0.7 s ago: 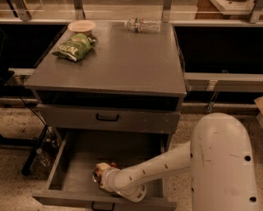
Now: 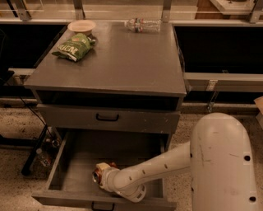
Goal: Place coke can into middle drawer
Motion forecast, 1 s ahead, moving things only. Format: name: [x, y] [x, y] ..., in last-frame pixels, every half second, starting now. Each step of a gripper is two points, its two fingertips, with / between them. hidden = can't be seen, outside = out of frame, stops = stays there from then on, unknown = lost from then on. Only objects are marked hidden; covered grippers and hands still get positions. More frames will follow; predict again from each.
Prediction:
red coke can: [104, 173] [102, 171] [94, 167]
robot gripper: [98, 166]/[102, 180] [98, 163]/[103, 183] [98, 157]/[104, 193]

